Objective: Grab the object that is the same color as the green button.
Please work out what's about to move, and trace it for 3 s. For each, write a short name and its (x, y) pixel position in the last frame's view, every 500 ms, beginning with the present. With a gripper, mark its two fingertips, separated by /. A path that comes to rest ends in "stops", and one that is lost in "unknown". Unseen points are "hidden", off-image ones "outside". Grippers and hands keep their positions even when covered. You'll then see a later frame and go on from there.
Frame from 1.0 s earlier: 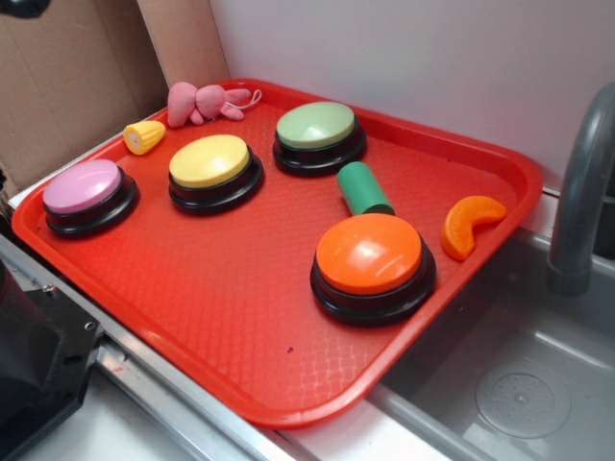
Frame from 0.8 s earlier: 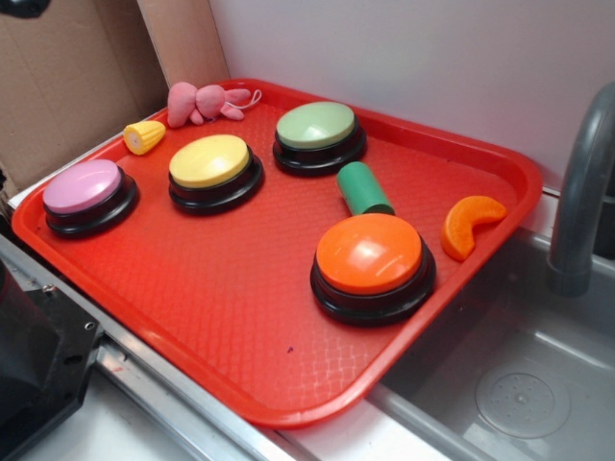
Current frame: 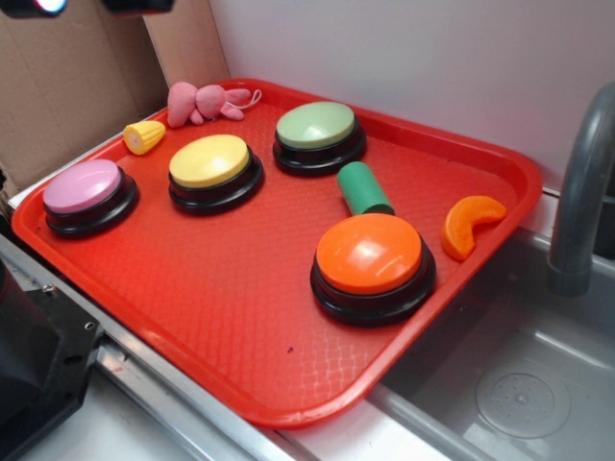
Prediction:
green cylinder: (365, 192) (365, 192) (365, 192) (350, 195) (354, 195) (284, 159) (165, 99)
robot's right gripper: (53, 1)/outside (209, 71)/(306, 49) (296, 168)/(381, 156) (323, 197)/(399, 188) (337, 200)/(394, 193) (303, 149)/(357, 155) (187, 69)/(230, 85)

